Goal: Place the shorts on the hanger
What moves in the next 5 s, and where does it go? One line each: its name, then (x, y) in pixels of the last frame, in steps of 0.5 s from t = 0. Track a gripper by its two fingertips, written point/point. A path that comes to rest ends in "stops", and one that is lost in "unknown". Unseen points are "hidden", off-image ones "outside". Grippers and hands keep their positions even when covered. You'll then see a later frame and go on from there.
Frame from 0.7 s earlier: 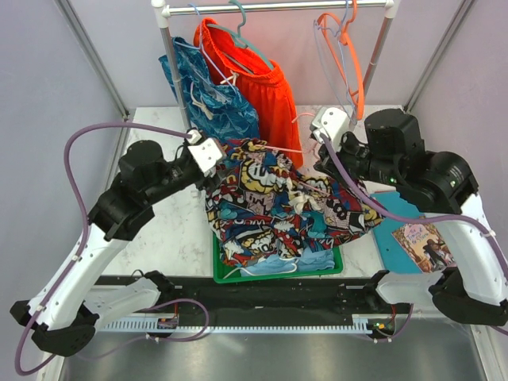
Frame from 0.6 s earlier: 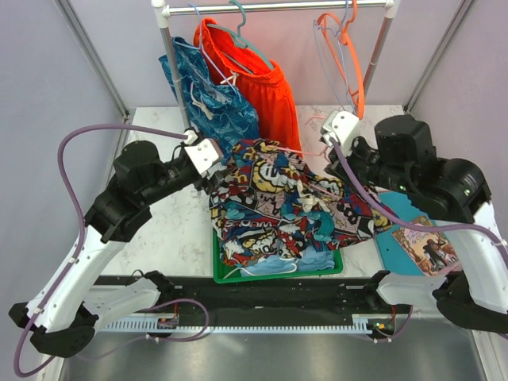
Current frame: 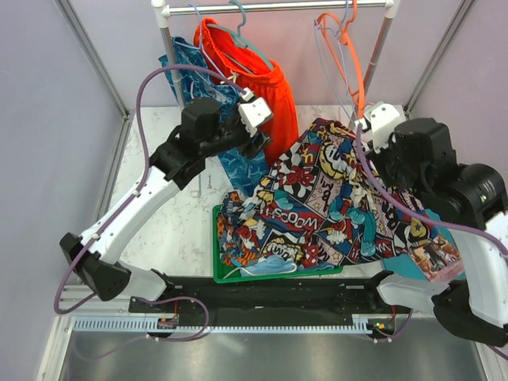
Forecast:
comic-print shorts: (332, 200) (328, 180) (315, 150) (311, 115) (297, 103) (292, 103) (285, 106) (276, 111) (274, 115) (274, 118) (276, 119)
pink wire hanger: (371, 159) (353, 122) (329, 82) (313, 46) (298, 44) (291, 45) (276, 47) (261, 49) (258, 52) stops
orange shorts: (260, 91) (257, 85) (242, 85) (247, 99) stops
teal plastic hanger: (240, 42) (239, 41) (235, 42) (237, 43) (236, 44) (236, 44) (234, 45) (228, 47) (225, 45) stops
orange plastic hanger: (344, 54) (343, 54) (344, 52) (357, 48) (365, 52) (355, 54) (346, 57) (344, 59) (340, 56) stops
robot's left gripper: (263, 120)/(274, 139) (284, 96)/(294, 105) (248, 107)/(248, 107) (242, 122)/(242, 122) (223, 128)/(242, 145) (223, 134)/(242, 152) (223, 138)/(242, 156) (223, 139)/(242, 157) (223, 143)/(241, 161) (216, 147)/(236, 165) (178, 141)/(206, 158)
robot's right gripper: (382, 160)/(382, 160) (364, 119)/(364, 119) (341, 80)/(341, 80) (327, 46)/(327, 46) (308, 47)/(308, 47) (297, 55)/(297, 55) (279, 56)/(279, 56) (260, 59)/(260, 59) (248, 67)/(261, 57) (261, 60)/(294, 39) (303, 96)/(339, 70)

